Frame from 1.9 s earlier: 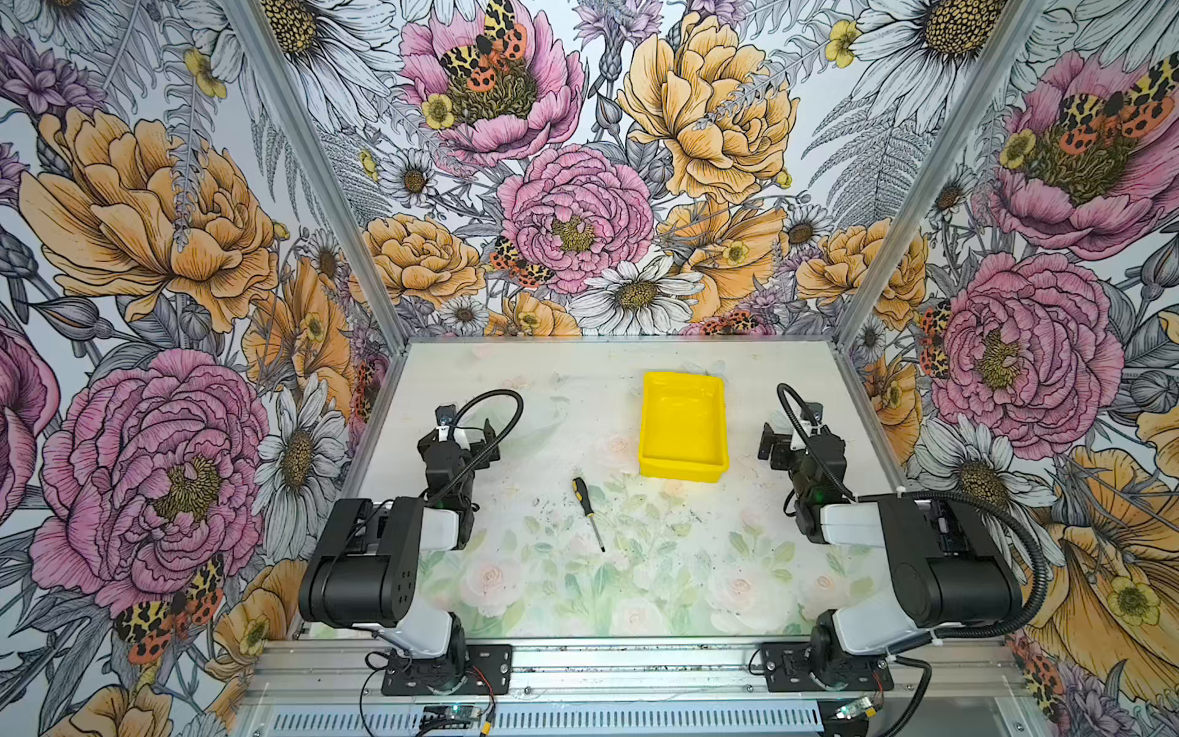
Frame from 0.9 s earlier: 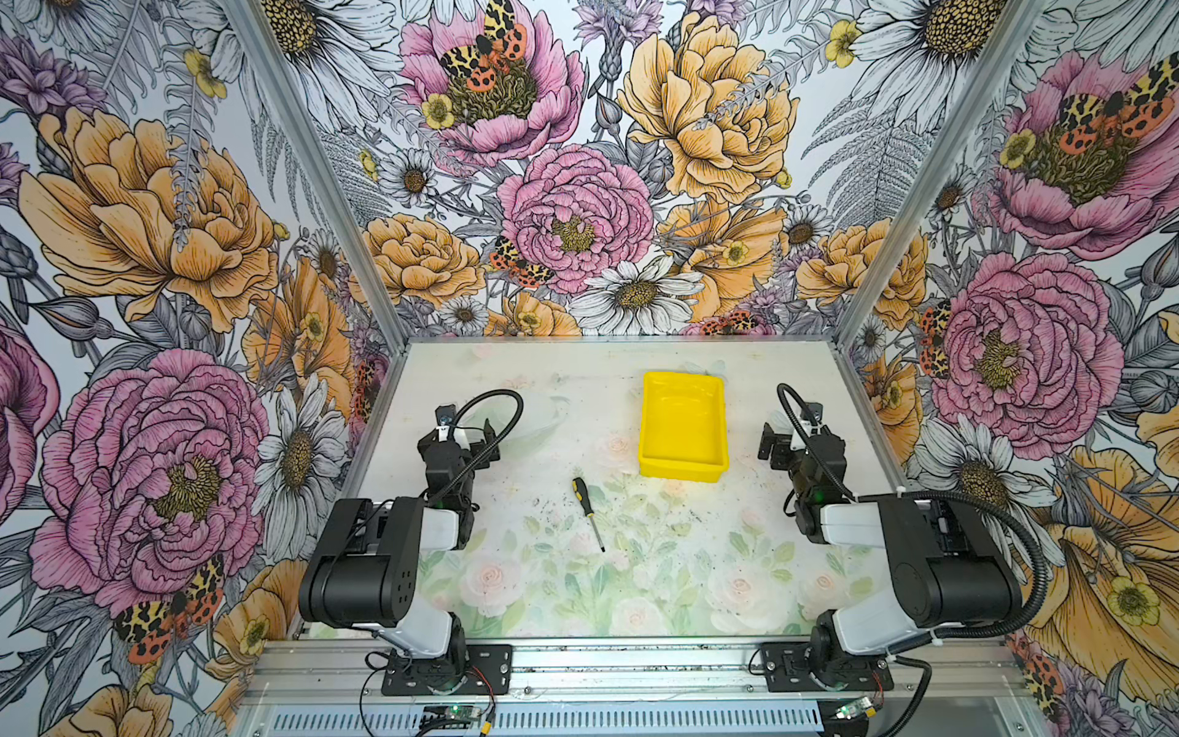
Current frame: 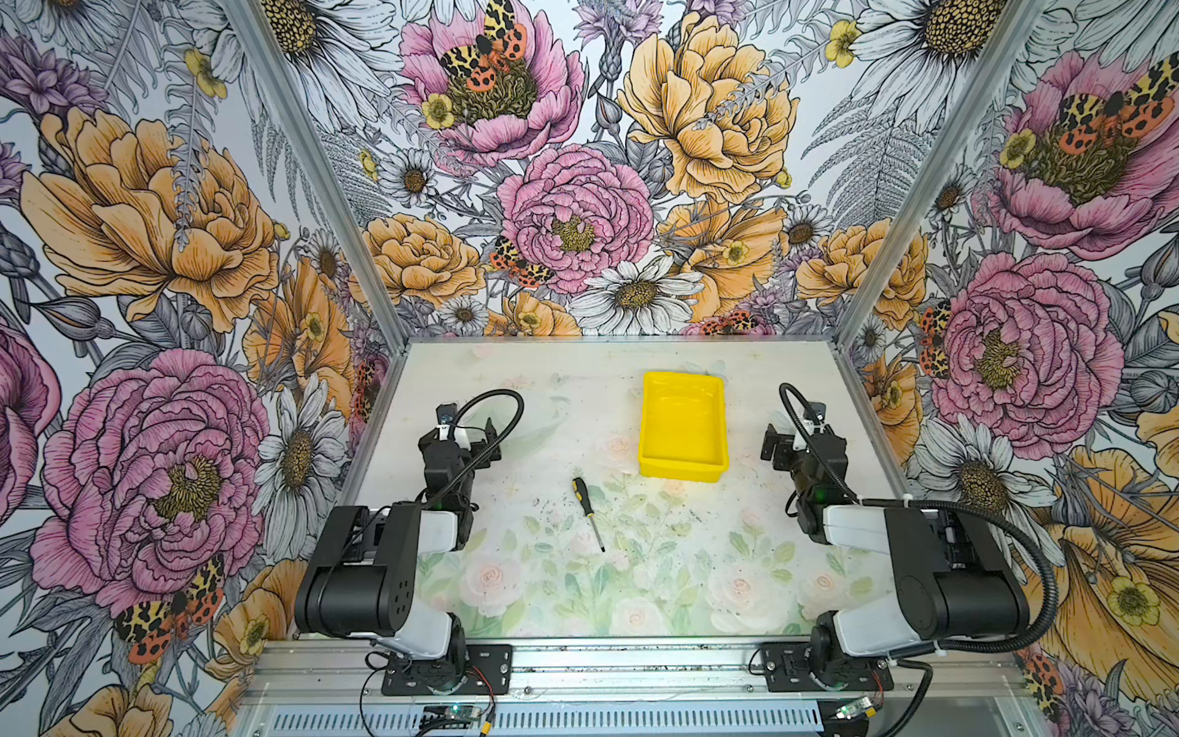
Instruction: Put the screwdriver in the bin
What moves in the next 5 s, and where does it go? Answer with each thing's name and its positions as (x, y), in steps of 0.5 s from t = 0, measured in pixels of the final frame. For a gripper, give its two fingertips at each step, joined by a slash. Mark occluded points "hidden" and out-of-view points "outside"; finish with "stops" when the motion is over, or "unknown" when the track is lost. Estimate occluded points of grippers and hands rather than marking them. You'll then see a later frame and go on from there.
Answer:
black and yellow screwdriver: (588, 509) (588, 509) (588, 509) (588, 509) (588, 509) (588, 509) (585, 510) (584, 508) (611, 453) (655, 409) (673, 405)
left gripper: (437, 429)/(490, 420) (423, 422)/(471, 411) (465, 429)/(502, 421) (535, 451)/(563, 440) (560, 475)/(596, 466) (563, 494)/(605, 486) (569, 497)/(593, 493) (574, 495)/(589, 492) (601, 442)/(616, 438) (647, 398)/(662, 396) (665, 394)/(680, 392)
right gripper: (770, 426)/(814, 427) (770, 396)/(811, 400) (684, 437)/(718, 432) (637, 494)/(666, 471) (647, 518)/(678, 494) (655, 524)/(688, 500) (655, 520)/(688, 496) (664, 507)/(699, 486) (699, 479)/(737, 471) (725, 465)/(765, 463) (728, 466)/(768, 464)

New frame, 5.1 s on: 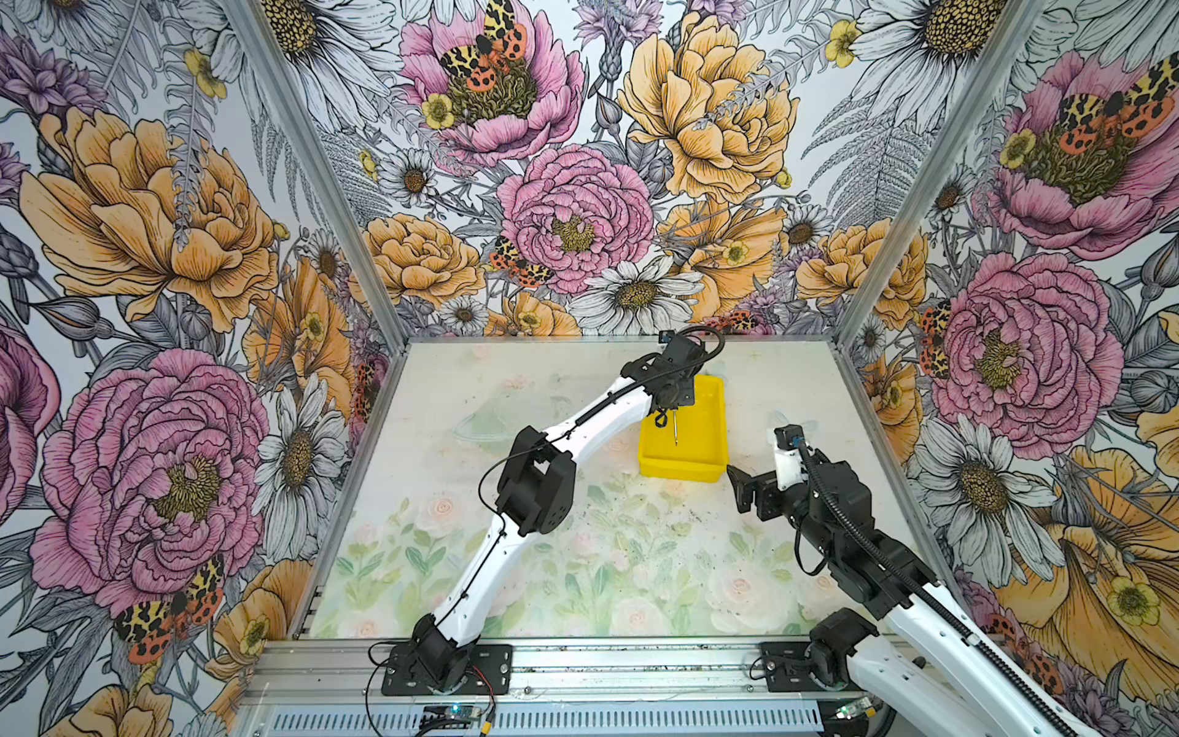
left gripper: (667, 394)/(682, 392) (670, 409)/(685, 407) (670, 418)/(685, 416) (665, 418)/(693, 418) (661, 409)/(698, 411) (670, 380)/(715, 383) (628, 396)/(668, 400) (548, 411)/(583, 408) (466, 429)/(510, 423) (431, 449)/(484, 438) (428, 433)/(481, 422)
right gripper: (728, 466)/(768, 464) (728, 468)/(768, 464) (730, 466)/(770, 464) (731, 466)/(772, 464) (735, 464)/(776, 462) (746, 461)/(788, 462) (760, 457)/(804, 461) (771, 461)/(816, 466) (770, 468)/(816, 472) (768, 465)/(814, 469) (769, 444)/(815, 447)

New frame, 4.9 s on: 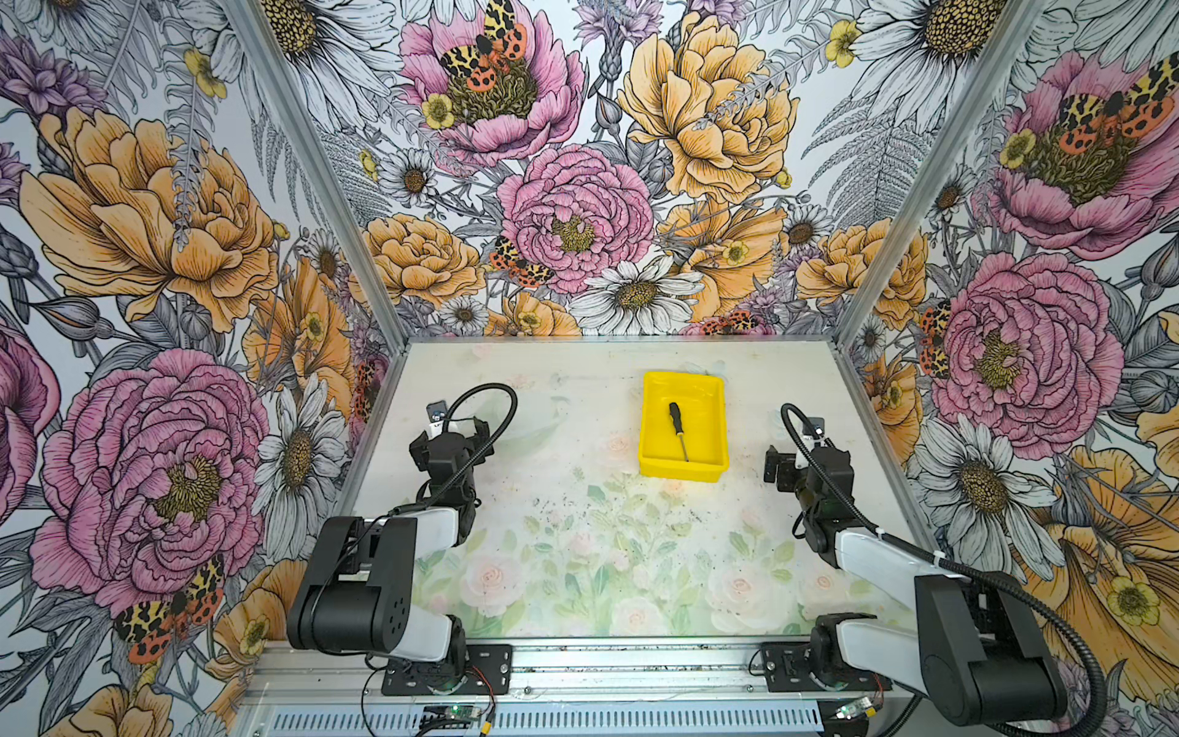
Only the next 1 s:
right gripper: (770, 446)/(816, 450) (763, 431)/(809, 433) (759, 427)/(805, 427)

